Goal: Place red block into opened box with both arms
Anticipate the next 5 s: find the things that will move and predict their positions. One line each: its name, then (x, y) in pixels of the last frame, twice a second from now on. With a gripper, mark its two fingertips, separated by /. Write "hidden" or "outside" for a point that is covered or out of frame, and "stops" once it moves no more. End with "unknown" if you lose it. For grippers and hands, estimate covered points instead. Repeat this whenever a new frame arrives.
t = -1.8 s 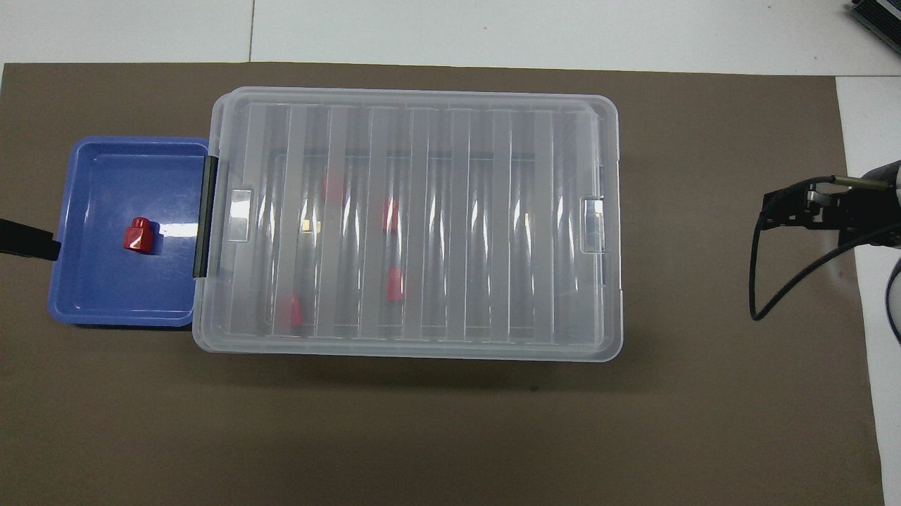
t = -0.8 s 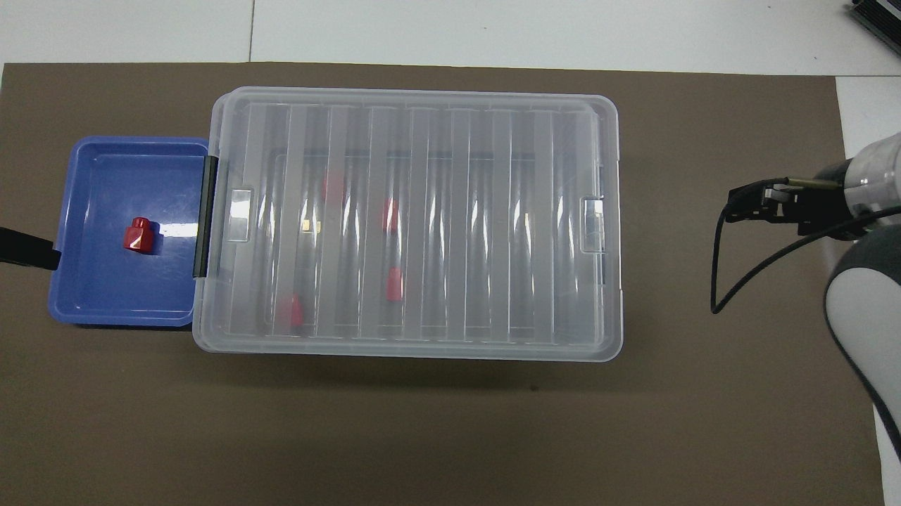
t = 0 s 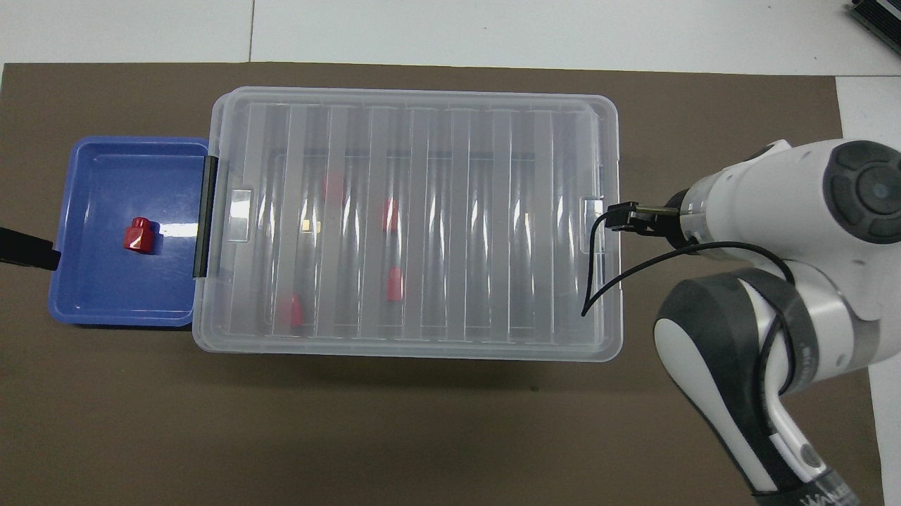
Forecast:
clear ribbed plastic lid: (411, 224) (411, 224) (468, 224) (525, 225) (565, 226) stops
left gripper: (59, 254)/(56, 267) (59, 254)/(56, 267) (59, 254)/(56, 267) (59, 254)/(56, 267) (59, 254)/(56, 267) (57, 254)/(54, 267) (59, 237)/(58, 248) (102, 215)/(102, 229) (134, 233)/(133, 246) (143, 233)/(140, 250) (148, 231)/(144, 250)
right gripper: (608, 211)/(608, 226) (599, 242)/(599, 256) (657, 247)/(658, 260) (715, 251)/(716, 264) (753, 255)/(756, 268) (762, 251)/(764, 265) (749, 223)/(749, 241) (765, 197)/(761, 221) (764, 192)/(760, 218) (764, 198)/(759, 226) (763, 205)/(757, 234)

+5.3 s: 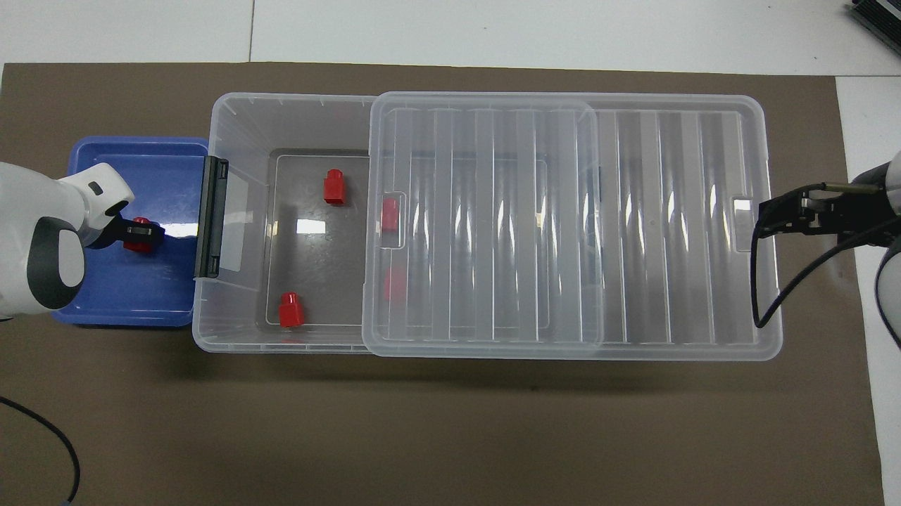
red block: (138, 236) (134, 233) (101, 222) (122, 217) (243, 203) (284, 228) (309, 243) (322, 251) stops
left gripper: (145, 228)/(141, 245) (140, 223)/(136, 240) (111, 211)/(106, 226) (133, 205)/(125, 220) (252, 191)/(236, 207) (292, 219)/(278, 233) (317, 234)/(303, 247) (329, 244)/(314, 256) (331, 242)/(313, 257) (328, 232)/(304, 249) (184, 207)/(181, 228)
right gripper: (762, 207)/(756, 235) (763, 206)/(757, 235) (772, 205)/(768, 233) (780, 205)/(775, 233) (804, 205)/(798, 230) (813, 213)/(807, 233) (831, 227)/(824, 247) (842, 228)/(836, 249) (835, 226)/(830, 247) (823, 226)/(818, 247) (797, 221)/(794, 239)

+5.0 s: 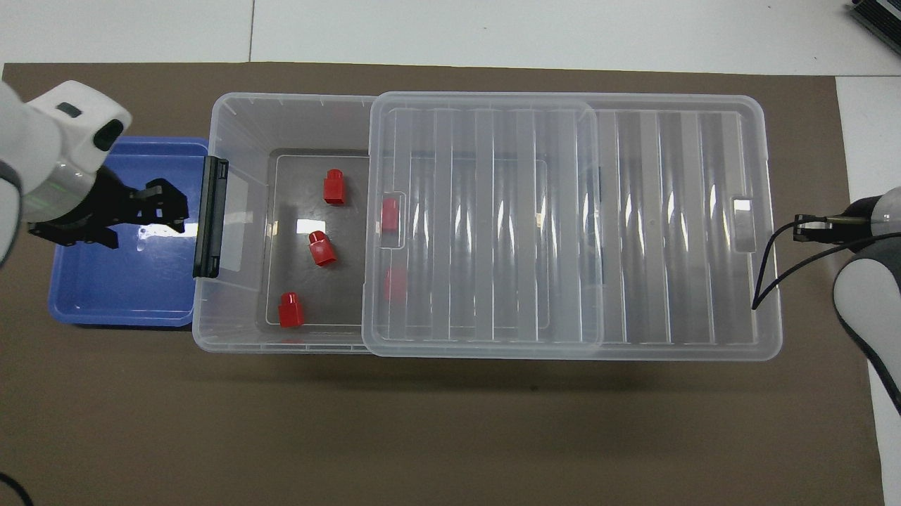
clear ribbed plastic lid: (570, 225) (535, 225) (474, 225) (429, 225) (407, 223) (400, 221) stops
left gripper: (183, 207)/(180, 228) (98, 234)/(102, 255) (96, 241)/(100, 261) (98, 240)/(102, 259) stops
right gripper: (797, 221)/(794, 239) (728, 220)/(727, 235) (662, 225)/(662, 239) (615, 233)/(615, 248) (596, 239)/(596, 253) (592, 238)/(592, 253) (628, 227)/(627, 243) (724, 209)/(721, 230) (780, 192)/(775, 219) stops

